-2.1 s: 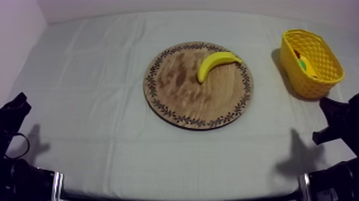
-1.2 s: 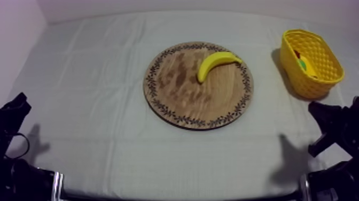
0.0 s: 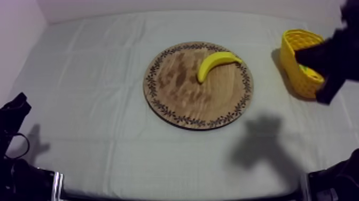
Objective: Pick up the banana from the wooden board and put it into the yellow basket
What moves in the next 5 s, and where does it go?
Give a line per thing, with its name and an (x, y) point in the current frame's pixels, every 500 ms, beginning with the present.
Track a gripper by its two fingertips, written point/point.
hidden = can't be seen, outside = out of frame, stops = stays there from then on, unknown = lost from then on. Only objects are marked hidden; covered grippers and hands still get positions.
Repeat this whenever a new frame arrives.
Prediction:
robot's right gripper: (298, 50)/(298, 50) outside outside outside (236, 10)/outside (233, 21)/outside (228, 53)/(218, 20) (217, 66)/(208, 37) (214, 74)/(206, 47) (210, 71)/(207, 57) (212, 68)/(211, 58)

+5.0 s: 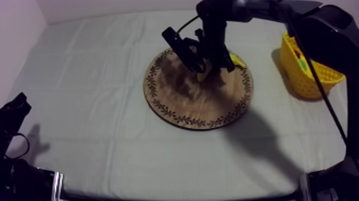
yellow banana: (218, 63) (226, 37) (236, 13) (258, 21) (290, 19) (317, 20) (322, 38) (315, 58) (311, 65) stops
robot's right gripper: (212, 68)/(211, 58) (221, 38)/(219, 27) (233, 16)/(231, 2) (250, 24)/(253, 13) (286, 16)/(293, 10) (318, 16)/(326, 12) (312, 38)/(320, 34) (306, 53)/(319, 48) (304, 50)/(327, 42) (312, 33)/(336, 24) (318, 29)/(335, 23)

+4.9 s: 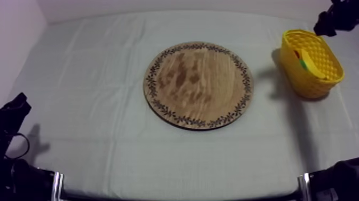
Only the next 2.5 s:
robot's right gripper: (316, 27)/(336, 22) (323, 42)/(330, 38) (325, 76)/(325, 76) (318, 95)/(318, 95) (308, 106)/(309, 106) (310, 104)/(311, 103)

